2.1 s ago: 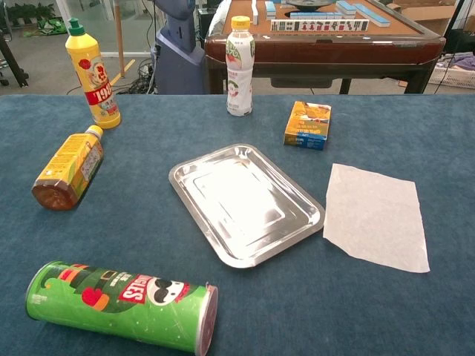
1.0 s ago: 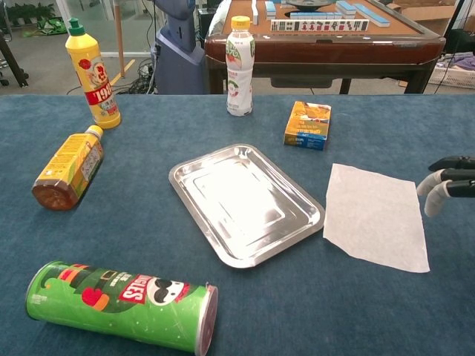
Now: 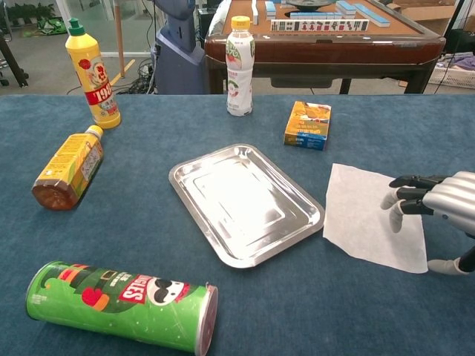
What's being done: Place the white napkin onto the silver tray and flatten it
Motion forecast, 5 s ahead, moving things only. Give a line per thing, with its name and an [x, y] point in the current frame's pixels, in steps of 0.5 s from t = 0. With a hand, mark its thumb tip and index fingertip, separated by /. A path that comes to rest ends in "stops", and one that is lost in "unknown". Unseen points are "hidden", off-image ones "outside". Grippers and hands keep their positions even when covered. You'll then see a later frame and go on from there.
white napkin: [375, 218] [364, 204] [359, 194] [334, 157] [282, 159] [276, 207] [283, 210] [253, 221] [255, 218] [251, 210] [242, 207]
five-fingered robot hand: [429, 265]/[396, 230] [409, 245]/[387, 225] [387, 215]/[381, 211] [346, 145]/[338, 136] [271, 132]/[263, 127] [295, 208]/[286, 208] [301, 200]/[294, 205] [259, 213]/[252, 219] [287, 205]/[281, 212] [303, 199]/[287, 197] [312, 191]/[281, 176]

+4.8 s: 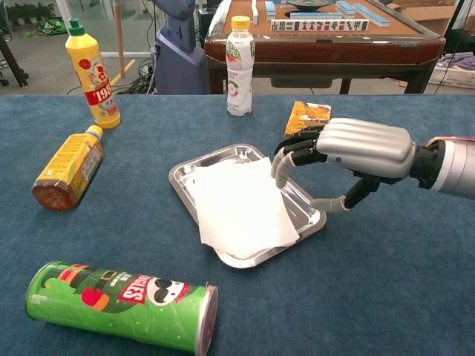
five-fingered robot hand: [311, 203]/[280, 186] [313, 173]/[282, 160] [319, 139]/[287, 156] [300, 150]/[277, 151] [302, 168]/[279, 144] [291, 154]/[280, 161] [279, 154]/[272, 166] [270, 162]/[263, 170] [257, 161]/[251, 170] [243, 161]/[239, 171] [224, 157]/[218, 168]

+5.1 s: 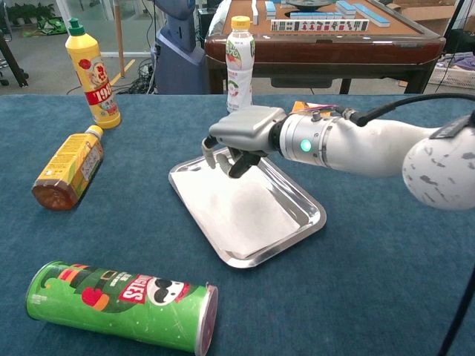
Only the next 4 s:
white napkin: [235, 207] [235, 207] [235, 207] [239, 205] [244, 203] stops
five-fingered robot hand: [220, 156]/[212, 167] [202, 197]/[191, 211] [212, 220]/[201, 234] [234, 228]/[223, 241] [241, 231]/[230, 244] [243, 211]/[229, 220] [332, 144]/[309, 121] [462, 91]/[442, 73] outside

